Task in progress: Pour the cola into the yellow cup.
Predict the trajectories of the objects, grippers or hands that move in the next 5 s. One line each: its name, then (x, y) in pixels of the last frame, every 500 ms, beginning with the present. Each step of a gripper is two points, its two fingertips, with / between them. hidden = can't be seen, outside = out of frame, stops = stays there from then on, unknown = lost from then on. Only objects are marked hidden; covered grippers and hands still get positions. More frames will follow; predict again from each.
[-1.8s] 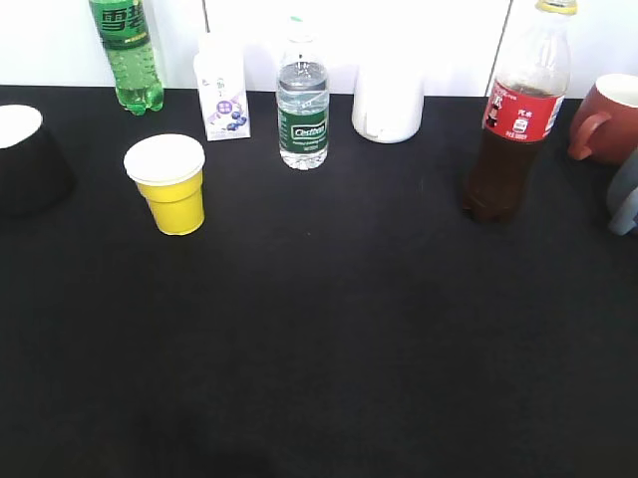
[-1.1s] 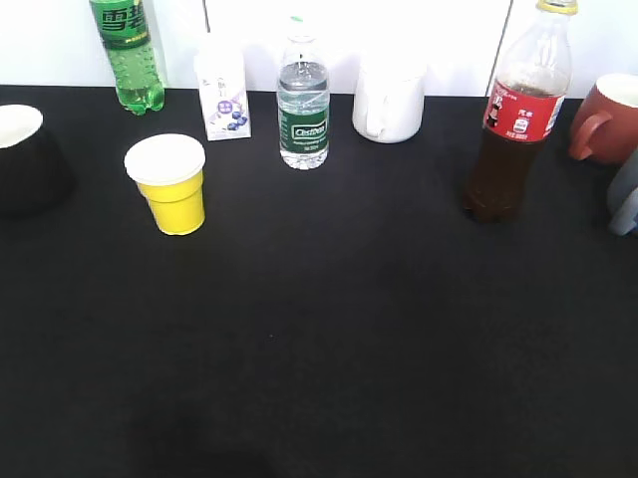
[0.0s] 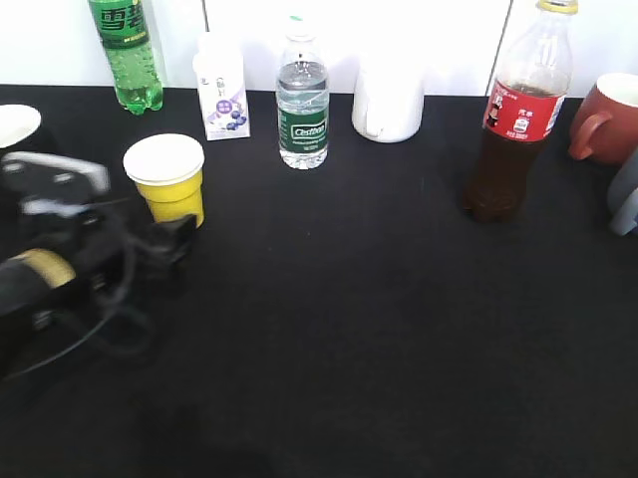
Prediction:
yellow paper cup: (168, 183) (180, 177) (192, 165) (193, 163) (193, 162) (193, 162) (193, 162) (193, 162) (237, 164) (414, 171) (423, 179)
cola bottle with red label: (518, 116) (518, 116) (518, 116) (518, 116) (518, 116) (518, 116) (518, 116) (518, 116) (525, 82) (522, 61) (522, 62)
robot's left gripper: (133, 212)/(189, 222) (180, 193)/(214, 200) (214, 182)/(244, 207) (216, 179)/(246, 203) (216, 179)/(246, 203) (216, 179)/(246, 203) (216, 179)/(246, 203) (217, 179)/(247, 204) (251, 181)/(279, 208) (418, 191)/(449, 224) (421, 204)/(451, 238)
robot's right gripper: outside outside outside outside (519, 188)/(563, 177) (504, 170)/(552, 162) (483, 137)/(527, 124) (474, 135)/(508, 125) (475, 107)/(510, 86) (483, 89)/(518, 41) (493, 69)/(523, 10)

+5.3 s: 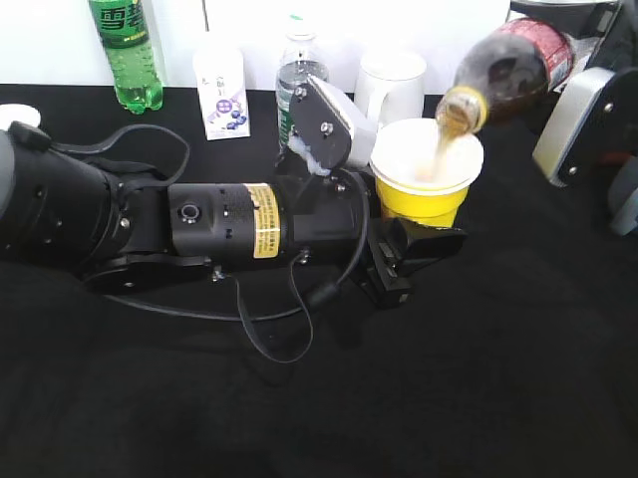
yellow paper cup: (425, 184) (428, 199) (421, 189) (367, 158) (245, 126) (169, 142) (171, 174) stops
cola bottle with red label: (522, 63) (523, 64) (530, 52) (535, 47) (536, 50) (536, 50) (536, 50) (523, 81) (509, 112) stops
robot's left gripper: (421, 205)/(452, 239) (423, 220)/(451, 257) (422, 221)/(450, 258) (395, 178)/(424, 207) (235, 164)/(261, 180) (176, 174)/(207, 182) (175, 191)/(214, 202) (136, 217)/(180, 229) (109, 159)/(157, 179) (86, 157)/(137, 182) outside/(20, 181)
robot's right gripper: (496, 68)/(519, 10) (498, 66)/(519, 8) (486, 68)/(521, 11) (480, 61)/(514, 47) (480, 61)/(514, 47) (480, 61)/(514, 47) (480, 61)/(514, 47) (472, 115)/(505, 104) (466, 145)/(507, 134) (502, 175)/(550, 158) outside

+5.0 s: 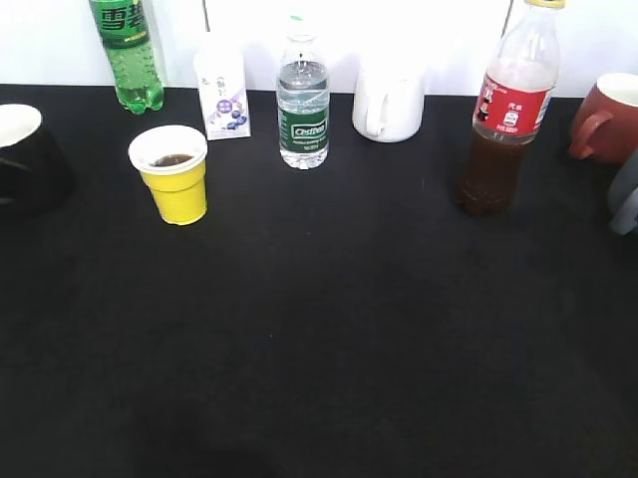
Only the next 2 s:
robot's left gripper: outside/(20, 181) outside outside stops

